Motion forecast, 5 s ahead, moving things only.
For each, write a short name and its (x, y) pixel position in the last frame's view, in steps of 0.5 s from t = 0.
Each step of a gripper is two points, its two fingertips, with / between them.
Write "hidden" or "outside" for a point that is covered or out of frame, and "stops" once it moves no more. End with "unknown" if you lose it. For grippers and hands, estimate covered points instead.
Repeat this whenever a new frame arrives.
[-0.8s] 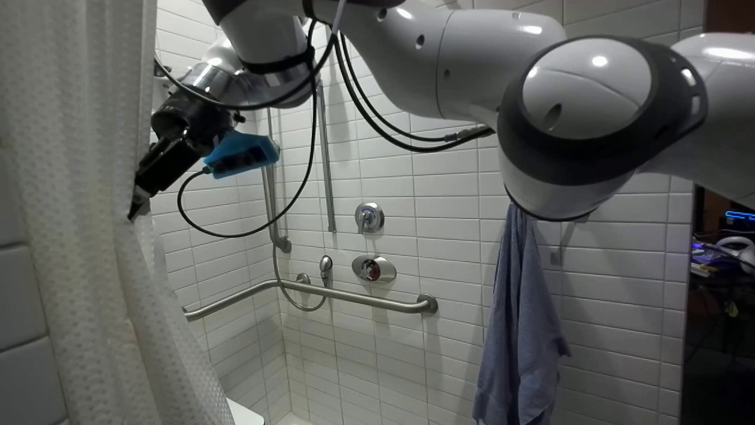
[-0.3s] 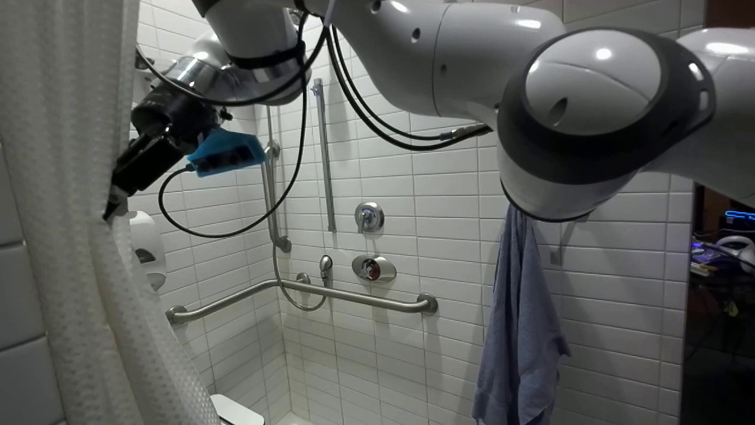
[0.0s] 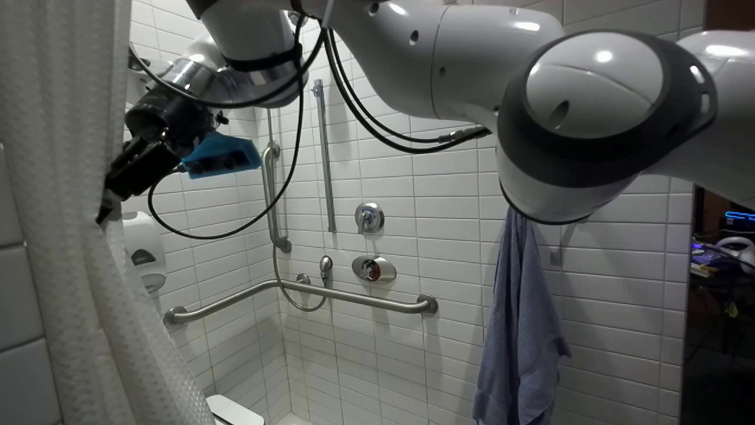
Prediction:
white shower curtain: (81, 212) (70, 212) (64, 212) (66, 212) (76, 212) (91, 212) (110, 212) (126, 212) stops
gripper: (79, 227)/(80, 226) (57, 230)/(58, 230) (42, 230)/(44, 230) (50, 252)/(64, 251) (79, 293)/(123, 287) (105, 282)/(153, 267) (151, 265)/(184, 249) (195, 256)/(217, 239) (219, 241)/(227, 222) (232, 228)/(224, 209) (247, 229)/(225, 216)

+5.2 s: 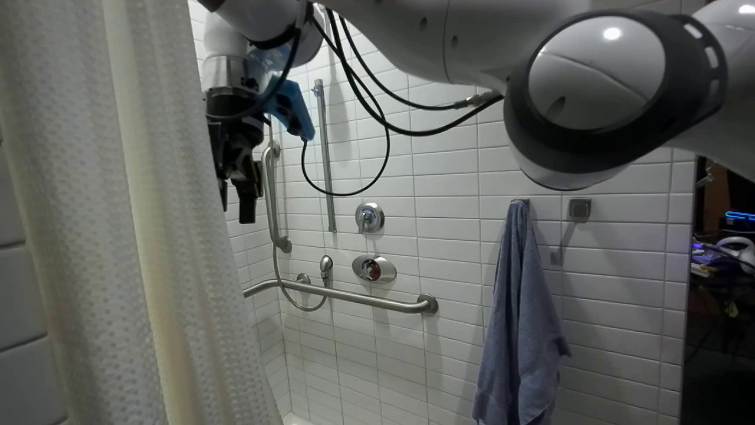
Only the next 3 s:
gripper: (246, 225)/(219, 214) (237, 222)/(205, 212) (246, 215)/(215, 206) (280, 199)/(250, 190) (297, 189)/(258, 182) (307, 186)/(261, 182) (324, 185)/(279, 185)

